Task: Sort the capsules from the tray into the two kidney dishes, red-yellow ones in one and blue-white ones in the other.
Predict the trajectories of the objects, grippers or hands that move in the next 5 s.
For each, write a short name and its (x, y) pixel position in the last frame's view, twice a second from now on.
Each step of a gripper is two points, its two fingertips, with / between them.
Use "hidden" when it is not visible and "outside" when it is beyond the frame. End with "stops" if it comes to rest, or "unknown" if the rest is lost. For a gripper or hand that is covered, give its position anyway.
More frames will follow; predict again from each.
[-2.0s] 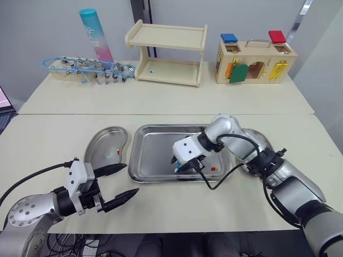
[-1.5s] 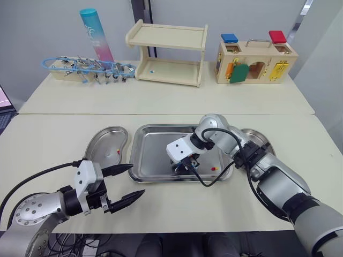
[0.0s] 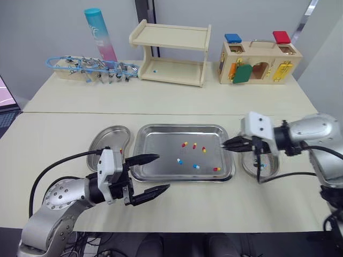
blue-white capsule: (180, 161) (180, 161) (180, 161) (180, 161) (180, 161) (180, 161) (180, 161) (180, 161) (180, 161) (179, 161) (195, 158)
left gripper: (160, 156)/(170, 185) (134, 149)/(148, 174) (108, 143)/(126, 163) (73, 150)/(94, 165) (23, 177)/(50, 185) (35, 173)/(59, 184) (96, 167)/(112, 187) (124, 161)/(137, 185) (128, 156)/(142, 181) (129, 155)/(142, 180) (145, 159)/(156, 189)
right gripper: (222, 143)/(221, 147) (247, 142)/(242, 153) (271, 141)/(263, 158) (297, 147)/(286, 167) (327, 164)/(314, 183) (322, 160)/(311, 182) (241, 156)/(233, 179) (195, 157)/(191, 172) (178, 159)/(175, 166) (177, 160)/(174, 166) (195, 156)/(194, 159)

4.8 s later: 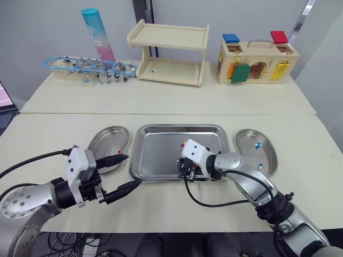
blue-white capsule: (178, 162) (220, 152) hidden (247, 151) stops
left gripper: (129, 156)/(143, 180) (170, 165)/(177, 202) (173, 160)/(182, 197) (166, 158)/(176, 191) (98, 156)/(117, 175) (35, 170)/(59, 181) (21, 181)/(46, 191) (40, 171)/(63, 184) (83, 151)/(102, 168) (145, 131)/(158, 149) (170, 136)/(179, 148)
right gripper: (178, 160)/(177, 163) (220, 150)/(219, 153) (244, 153)/(243, 155) (264, 146)/(255, 154) (289, 145)/(279, 160) (309, 152)/(301, 171) (314, 151)/(305, 172) (306, 148)/(298, 170) (277, 142)/(273, 167) (253, 151)/(251, 181) (247, 154)/(244, 184)

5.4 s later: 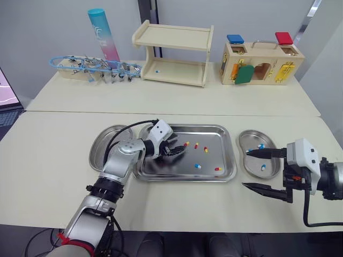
red-yellow capsule: (185, 144) (185, 144) (185, 144) hidden hidden hidden (99, 146) stops
left gripper: (178, 135)/(186, 147) (184, 137)/(191, 149) (188, 139)/(194, 148) (184, 142)/(186, 145) (155, 140)/(159, 143) (127, 138)/(132, 141) (102, 134)/(116, 142) (71, 126)/(94, 136) (27, 175)/(54, 182) (24, 187)/(50, 194) (46, 183)/(68, 194)
right gripper: (245, 154)/(242, 183) (245, 152)/(240, 181) (244, 150)/(238, 179) (242, 150)/(236, 178) (231, 149)/(228, 179) (220, 148)/(220, 180) (214, 148)/(216, 180) (223, 147)/(223, 177) (278, 148)/(271, 172) (299, 156)/(291, 177) (292, 161)/(286, 181)

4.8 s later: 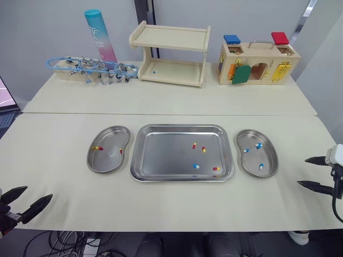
blue-white capsule: (197, 167) (197, 167) (197, 167) hidden hidden hidden hidden hidden (243, 145) stops
left gripper: (28, 186)/(53, 194) (72, 178)/(91, 195) (116, 170)/(128, 195) (128, 167)/(139, 195) (133, 166)/(143, 194) (137, 165)/(147, 194) (152, 158)/(162, 189) (170, 148)/(179, 184) (167, 150)/(178, 183) (76, 155)/(98, 168) (12, 185)/(40, 188)
right gripper: (304, 161)/(297, 182) (274, 161)/(270, 181) (243, 161)/(244, 180) (225, 162)/(226, 177) (211, 162)/(211, 173) (197, 163)/(195, 168) (222, 158)/(221, 161) (258, 150)/(256, 153) (270, 138)/(253, 153) (284, 144)/(272, 165) (301, 158)/(293, 180)

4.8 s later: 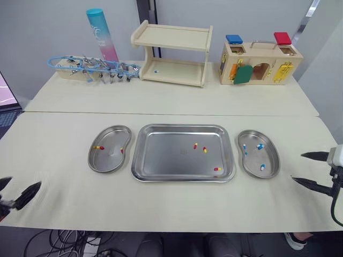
left gripper: (12, 177)/(41, 182) (11, 196)/(39, 199) (13, 193)/(40, 196) (15, 192)/(42, 195) (19, 187)/(44, 190) (34, 172)/(58, 179) (94, 137)/(111, 153) (161, 130)/(171, 148) (177, 134)/(186, 146) (192, 137)/(200, 145) (196, 139)/(202, 146)
right gripper: (300, 155)/(292, 178) (303, 162)/(295, 184) (302, 162)/(294, 184) (301, 164)/(293, 186) (299, 165)/(291, 187) (292, 163)/(284, 186) (273, 156)/(265, 182) (258, 159)/(247, 184) (255, 159)/(244, 184) (252, 160)/(241, 185) (252, 160)/(240, 185)

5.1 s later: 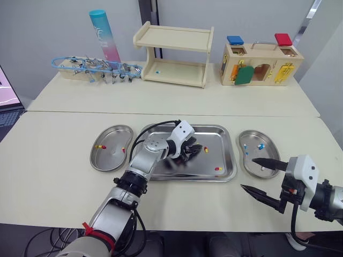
red-yellow capsule: hidden hidden hidden (112, 147) (114, 156) (114, 156) (114, 156) hidden hidden hidden (114, 156)
left gripper: (196, 139)/(203, 146) (194, 139)/(196, 142) (125, 126)/(128, 128) (105, 137)/(112, 140) (69, 132)/(93, 138) (20, 159)/(48, 163) (22, 191)/(48, 197) (76, 167)/(95, 180) (130, 143)/(142, 164) (182, 149)/(186, 167) (202, 155)/(205, 169)
right gripper: (251, 160)/(240, 185) (247, 157)/(236, 183) (227, 150)/(221, 180) (220, 149)/(216, 178) (231, 148)/(227, 177) (262, 151)/(257, 176) (284, 161)/(277, 183) (280, 163)/(273, 186) (276, 165)/(269, 189) (267, 165)/(260, 191) (264, 166)/(257, 192)

